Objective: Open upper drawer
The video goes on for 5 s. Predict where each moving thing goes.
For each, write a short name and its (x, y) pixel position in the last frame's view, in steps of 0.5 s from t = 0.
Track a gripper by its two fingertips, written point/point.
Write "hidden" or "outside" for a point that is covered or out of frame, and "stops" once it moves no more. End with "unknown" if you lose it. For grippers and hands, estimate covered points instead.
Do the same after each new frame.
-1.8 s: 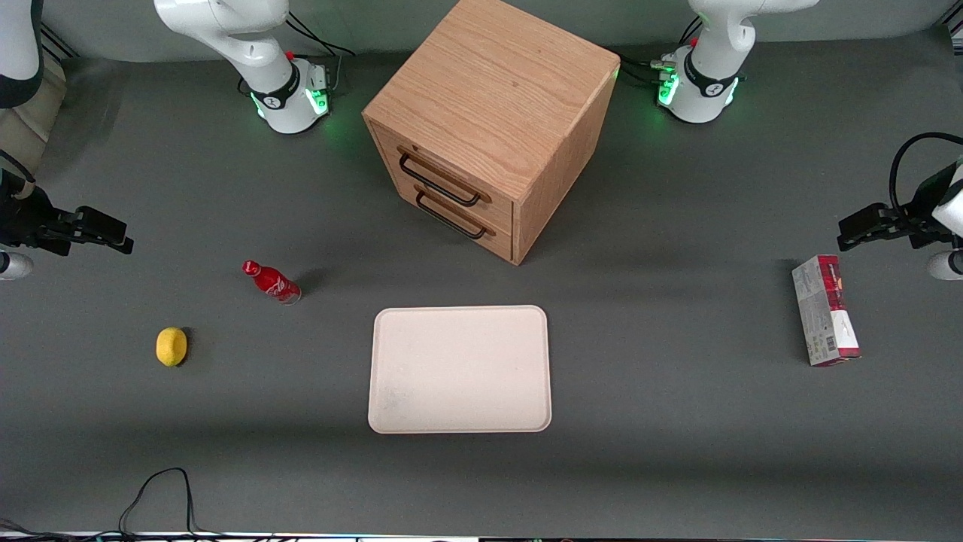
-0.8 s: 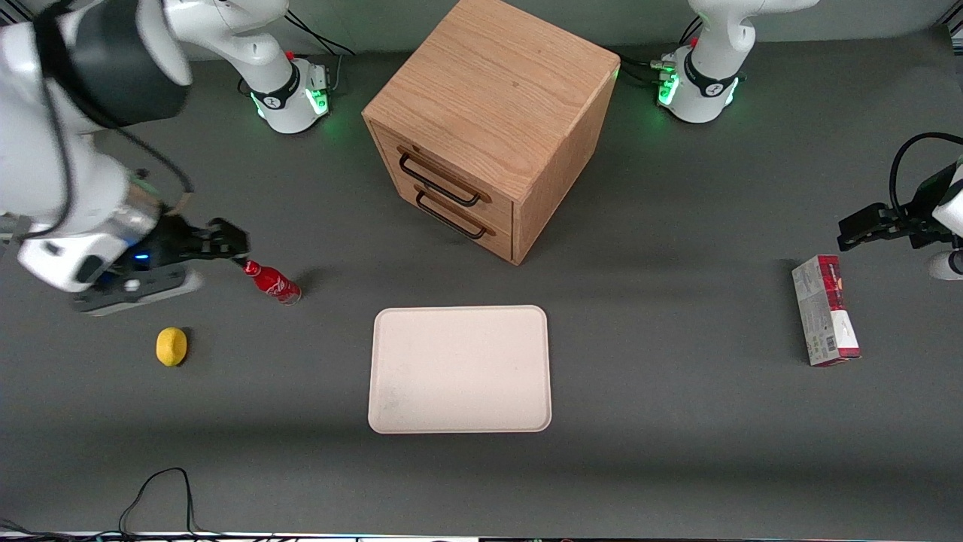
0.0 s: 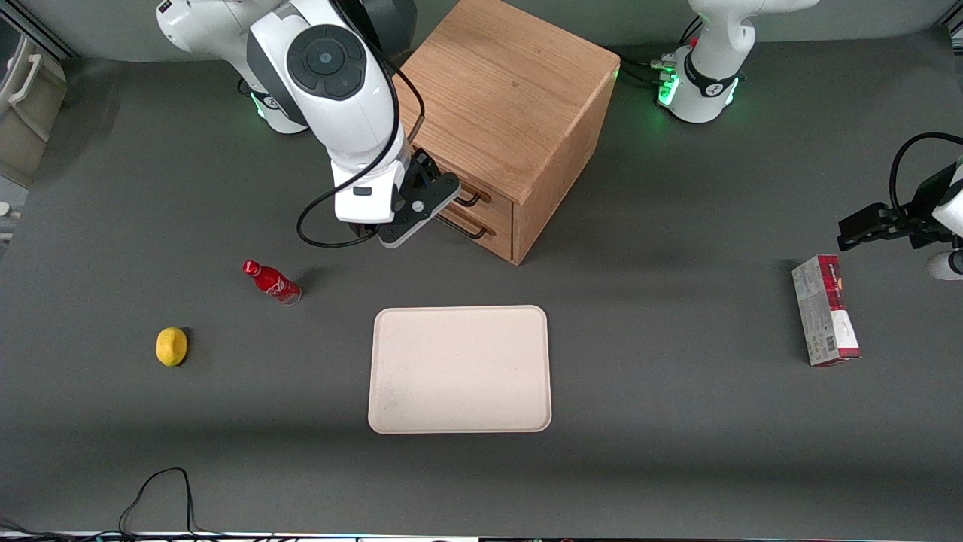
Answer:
upper wooden drawer: (481, 123) (481, 123) (481, 123) (481, 123) (481, 123) (481, 123) (481, 123) (481, 123) (479, 127) (470, 138) (461, 151)
gripper: (382, 231)/(423, 196) (399, 217)/(435, 177) (406, 213)/(437, 172) (403, 215)/(432, 175) (411, 218)/(438, 180) (410, 223)/(437, 186) (411, 225)/(438, 188) (411, 226)/(438, 189) (407, 230)/(435, 193) (397, 239)/(426, 203) (380, 253)/(411, 217)

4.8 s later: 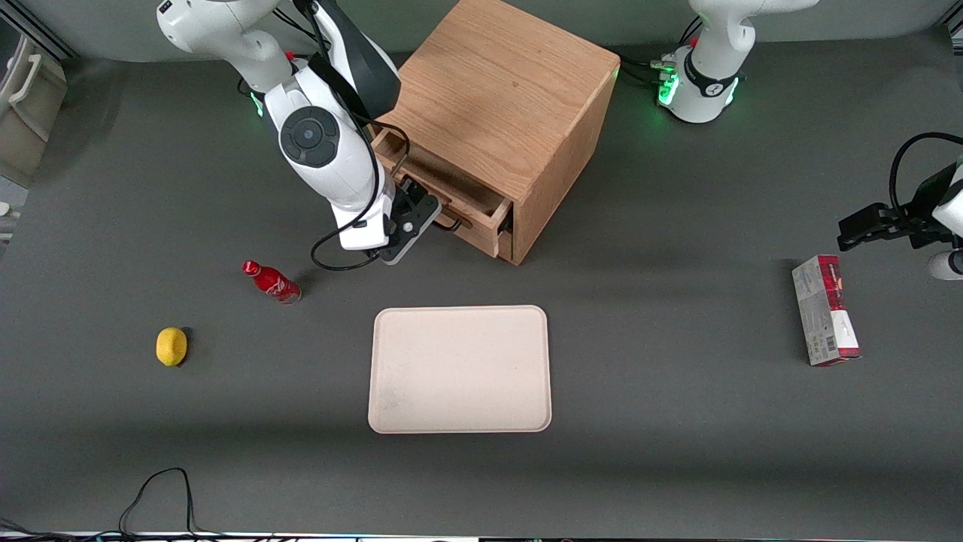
upper wooden drawer: (465, 145) (454, 160) (443, 176) (430, 194) (417, 211) (410, 223) stops
gripper: (388, 247)/(418, 212) (370, 264)/(402, 228) (357, 285)/(389, 249) (344, 304)/(376, 267) (327, 323)/(361, 287) (314, 338)/(348, 301) (313, 337)/(347, 298) (297, 330)/(334, 287) (219, 311)/(274, 279) (166, 279)/(226, 268) (97, 275)/(155, 272)

